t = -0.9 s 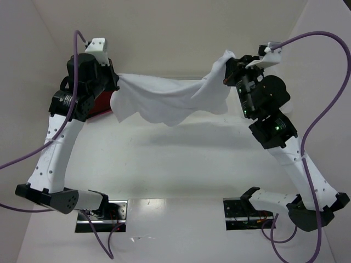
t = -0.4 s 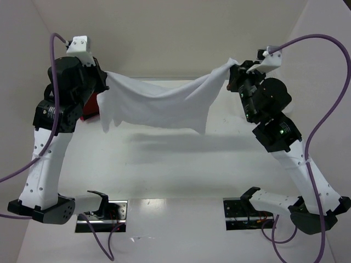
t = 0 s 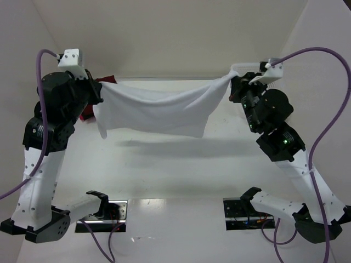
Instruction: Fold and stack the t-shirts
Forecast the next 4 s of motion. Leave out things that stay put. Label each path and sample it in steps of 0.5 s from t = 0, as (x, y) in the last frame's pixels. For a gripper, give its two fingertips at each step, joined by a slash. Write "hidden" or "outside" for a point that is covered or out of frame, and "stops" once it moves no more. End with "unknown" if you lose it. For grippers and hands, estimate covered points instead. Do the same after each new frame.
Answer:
white t-shirt: (160, 111) (148, 121) (164, 124) (171, 131) (168, 137) stops
robot's left gripper: (101, 84)/(101, 84) (116, 80)/(116, 80) (143, 88)/(143, 88) (165, 121)/(176, 126) (133, 135)/(149, 133) (130, 157)/(145, 149) (127, 163)/(142, 155) (130, 164)/(140, 159) (134, 162)/(134, 162)
robot's right gripper: (232, 75)/(232, 75) (190, 79)/(190, 79) (215, 30)/(215, 30) (221, 67)/(239, 72) (195, 103)/(212, 106) (194, 114)/(210, 117) (194, 116)/(211, 119) (197, 120)/(213, 123) (190, 135)/(205, 139)

